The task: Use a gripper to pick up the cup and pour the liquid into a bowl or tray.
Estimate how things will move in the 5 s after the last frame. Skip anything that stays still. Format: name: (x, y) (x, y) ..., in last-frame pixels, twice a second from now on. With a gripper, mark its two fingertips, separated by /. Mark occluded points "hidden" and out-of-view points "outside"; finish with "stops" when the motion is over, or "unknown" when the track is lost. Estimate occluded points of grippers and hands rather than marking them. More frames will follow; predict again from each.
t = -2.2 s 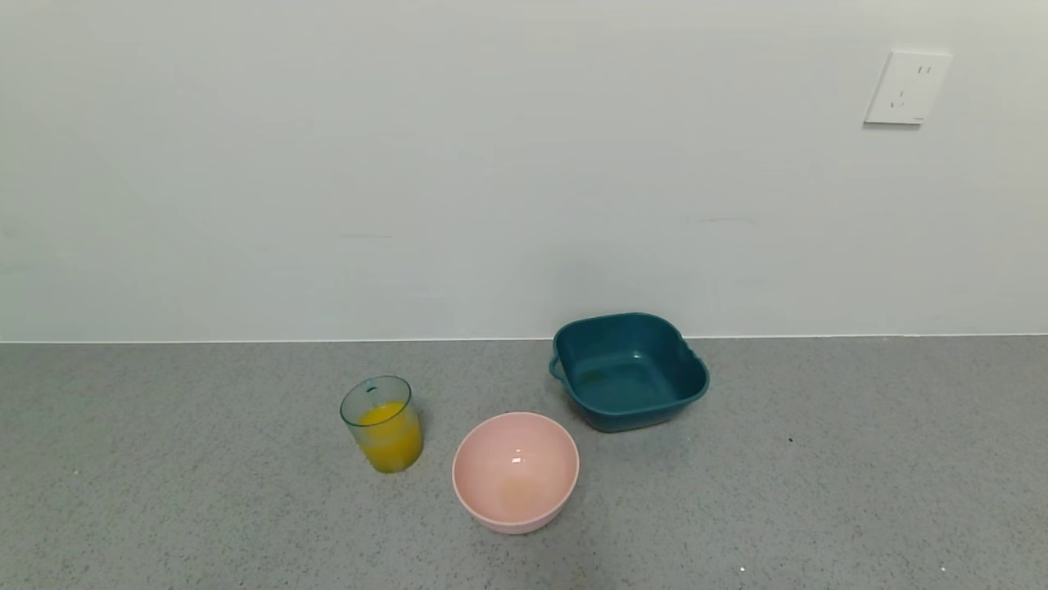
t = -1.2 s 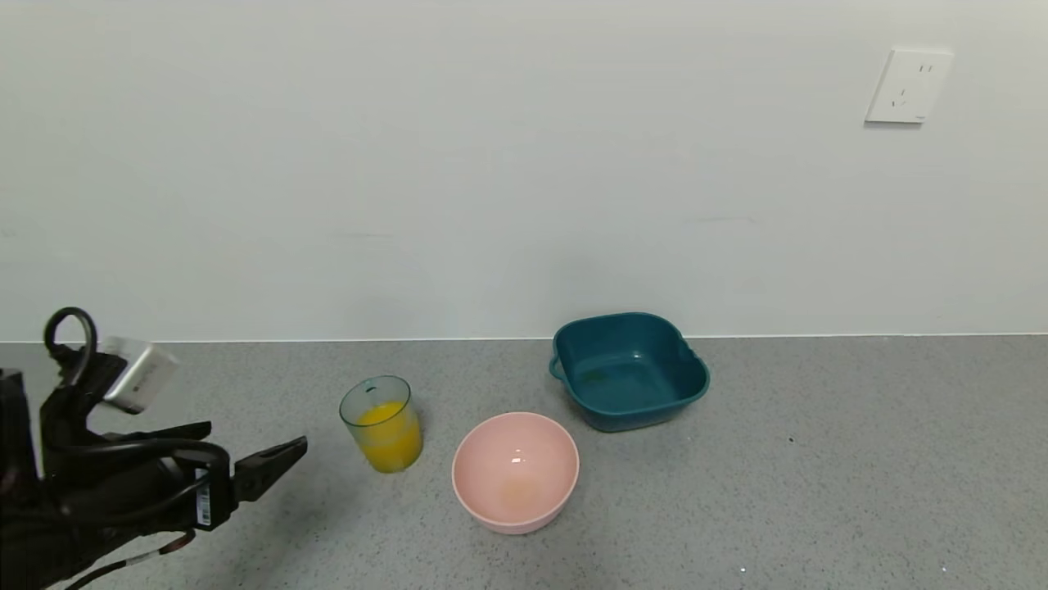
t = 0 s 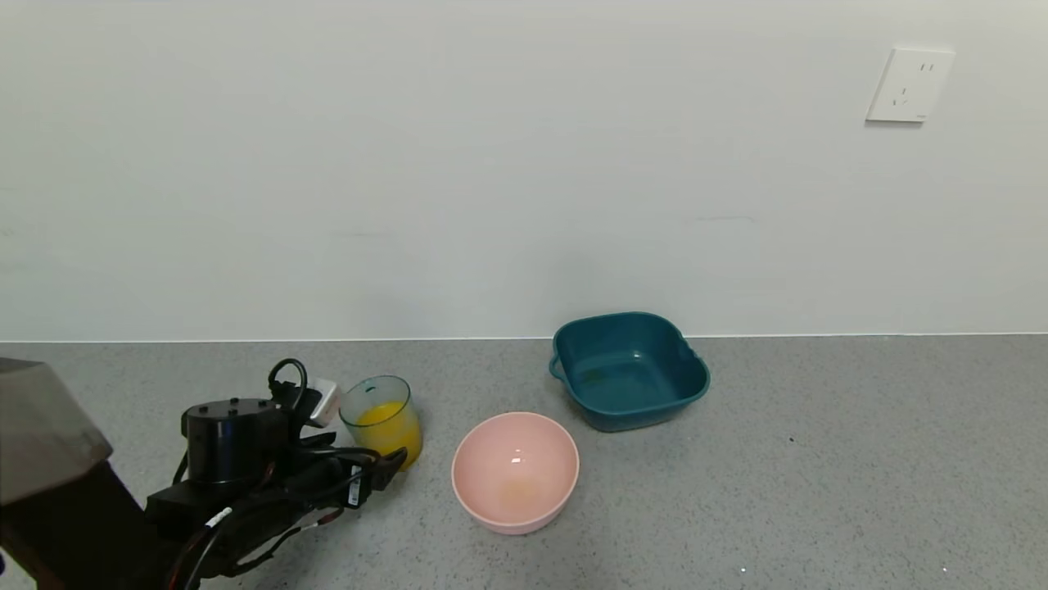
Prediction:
translucent blue-green cup: (383, 424) (386, 419) (389, 414) (389, 410) (388, 408) (388, 398) (390, 387) (402, 385) (415, 390) (428, 399) (436, 407)
robot's left gripper: (331, 437)/(399, 452) (350, 436)/(414, 450) (361, 423)/(422, 436) (370, 420)/(418, 429) (369, 418)/(415, 427) (365, 409)/(411, 422) (365, 394)/(410, 416) (370, 383)/(411, 418) (377, 384)/(411, 427) (392, 394)/(420, 442) (397, 390)/(418, 441)

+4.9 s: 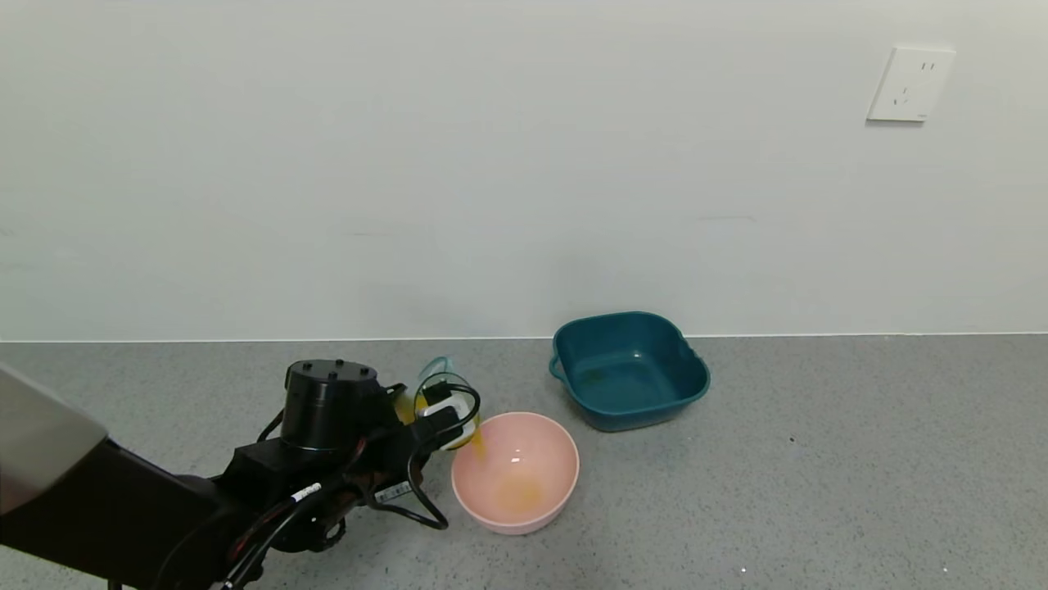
translucent blue-green cup: (436, 406) (440, 408) (442, 405) (443, 401) (449, 397) (453, 393) (453, 391) (454, 390) (458, 391) (454, 384) (451, 376)
robot's left gripper: (396, 390)/(419, 441) (399, 386)/(414, 440) (396, 377)/(404, 431) (402, 367)/(402, 421) (411, 353)/(402, 406) (417, 342)/(400, 394) (421, 341)/(401, 393) (420, 339)/(399, 392) (424, 341)/(409, 395) (421, 358)/(433, 413) (403, 372)/(446, 416)

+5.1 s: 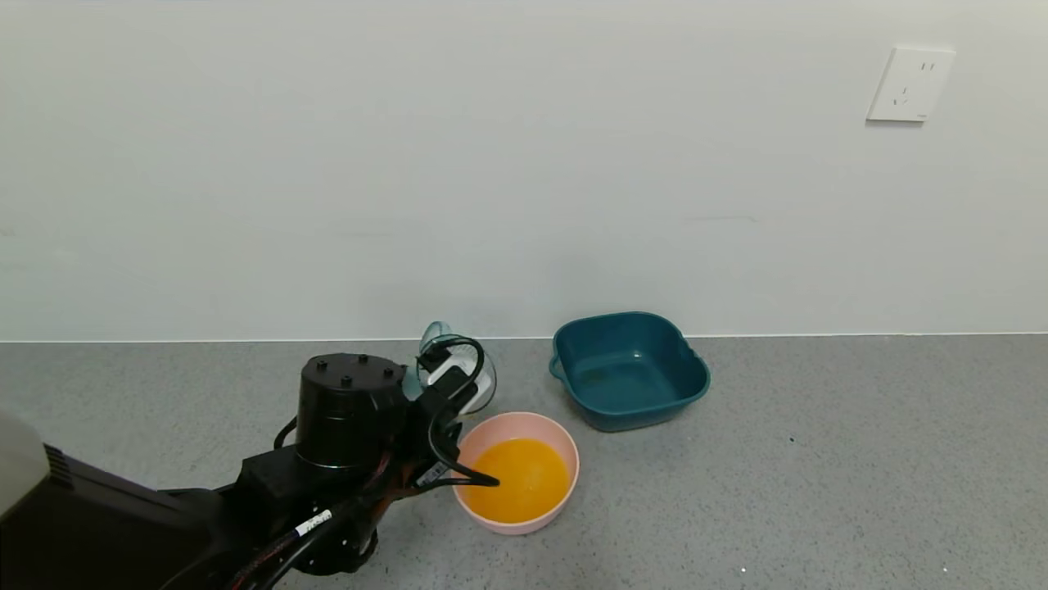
translucent blue-green cup: (450, 375) (398, 348) (356, 339) (360, 344) (376, 365) (389, 388) (394, 401) (391, 405) stops
robot's left gripper: (401, 373)/(447, 413) (360, 356)/(418, 379) (325, 355)/(385, 363) (335, 366)/(390, 370) (352, 382)/(403, 386) (364, 405)/(413, 410) (368, 413)/(416, 419) (366, 416)/(419, 422) (362, 415)/(423, 422) (355, 418)/(420, 425) (322, 420)/(395, 428)

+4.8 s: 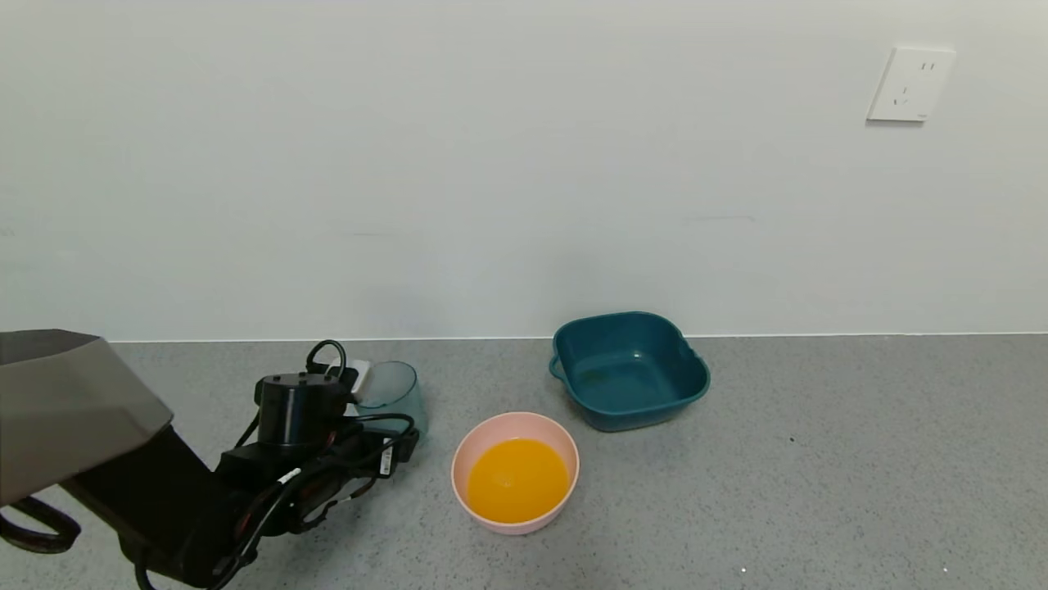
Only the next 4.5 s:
robot's left gripper: (338, 422)/(407, 430) (295, 425)/(375, 433) (256, 442)/(346, 452) (194, 474)/(297, 490) (131, 521)/(238, 540) (32, 587)/outside outside outside outside outside

